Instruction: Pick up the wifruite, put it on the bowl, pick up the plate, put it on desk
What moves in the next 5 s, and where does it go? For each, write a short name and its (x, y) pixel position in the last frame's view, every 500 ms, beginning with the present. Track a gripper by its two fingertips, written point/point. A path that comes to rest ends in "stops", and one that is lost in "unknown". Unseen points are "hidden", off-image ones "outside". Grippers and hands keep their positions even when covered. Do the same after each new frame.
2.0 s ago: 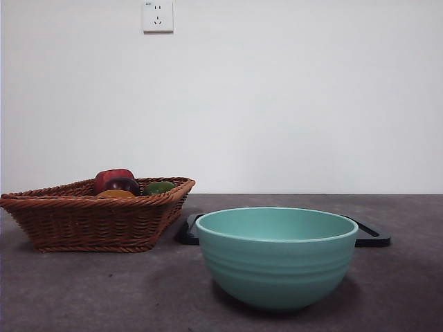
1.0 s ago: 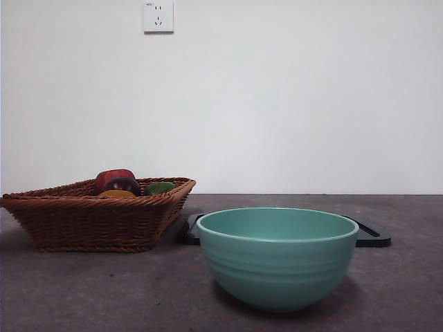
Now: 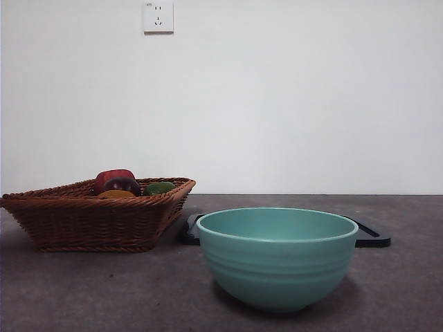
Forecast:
orange fruit: (116, 209) (116, 209) (116, 209) (116, 209) (116, 209) (116, 209) (116, 209) (116, 209) (116, 209) (112, 209) (106, 168)
left gripper: outside outside outside outside (35, 27)/(93, 0) (52, 75)/(116, 44) (71, 136)/(140, 117) (90, 195)/(153, 188) (86, 219)/(150, 213) (89, 221)/(133, 218) (89, 178)/(133, 179)

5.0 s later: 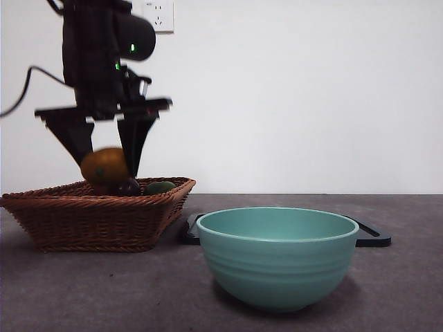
orange fruit: (106, 167) (134, 79) (234, 56) (276, 181) (279, 247) (282, 260) (290, 266) stops
left gripper: (89, 176)/(133, 177) (108, 84)/(169, 93) (200, 71)/(280, 68) (244, 189)/(320, 201) (246, 250)/(320, 264) (242, 256)/(333, 269) (246, 195)/(347, 200) (197, 7)/(299, 4) outside outside outside

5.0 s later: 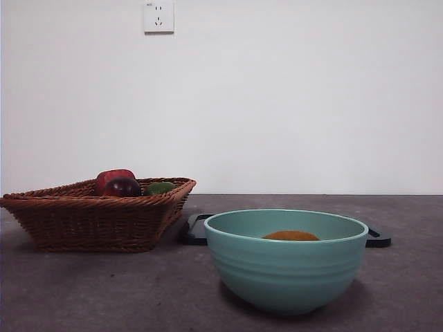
orange fruit: (290, 266) (290, 266) (290, 266) (290, 266) (290, 266) (305, 264) (275, 202) hidden hidden hidden hidden
teal bowl: (286, 260) (286, 260) (286, 260) (286, 260) (286, 260) (305, 260) (270, 202) (267, 208) stops
right gripper: outside outside (342, 39)/(410, 102) (333, 212)/(413, 226) (337, 250)/(390, 255) (351, 250)/(359, 248) (311, 188)/(317, 186) (299, 195)/(308, 195) (285, 165)/(327, 169) (293, 82)/(350, 88) outside

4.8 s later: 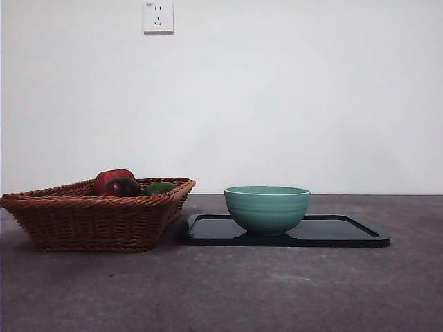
left gripper: outside outside outside outside (172, 53)/(260, 10) (224, 134)/(299, 116) (232, 169)/(294, 163) (240, 197)/(299, 195) (242, 208)/(294, 207) (241, 179)/(288, 181) (237, 141)/(281, 146)

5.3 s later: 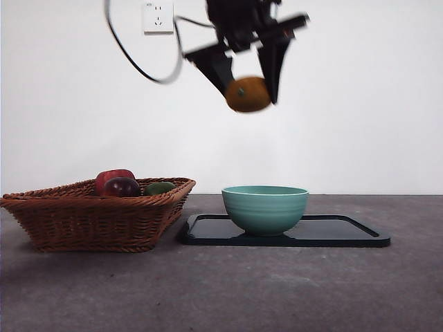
orange fruit: (248, 95) (125, 104) (105, 166) (112, 193) (113, 205) (120, 206) (123, 210) stops
left gripper: (230, 102)/(275, 104) (105, 106)/(153, 122) (86, 173)/(135, 180) (94, 200)/(138, 202) (92, 213)/(138, 213) (82, 204)/(146, 204) (81, 84)/(144, 82) outside outside outside outside

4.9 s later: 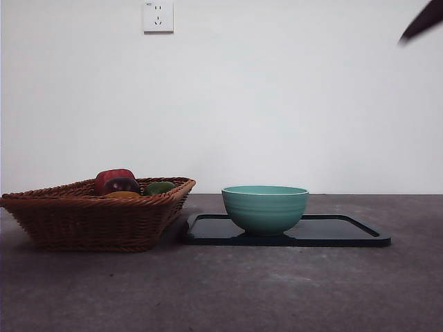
teal bowl: (265, 210) (265, 210) (265, 209) (272, 203) (275, 173) (284, 163) (309, 236) (303, 250) stops
right gripper: (356, 0)/(401, 42) (262, 139)/(323, 163) (274, 193)/(322, 206) (308, 199)/(313, 200) (313, 166)/(319, 166) (330, 150)/(338, 148) (356, 223)/(364, 220) (354, 240)/(362, 238) (344, 140)/(410, 157) outside outside

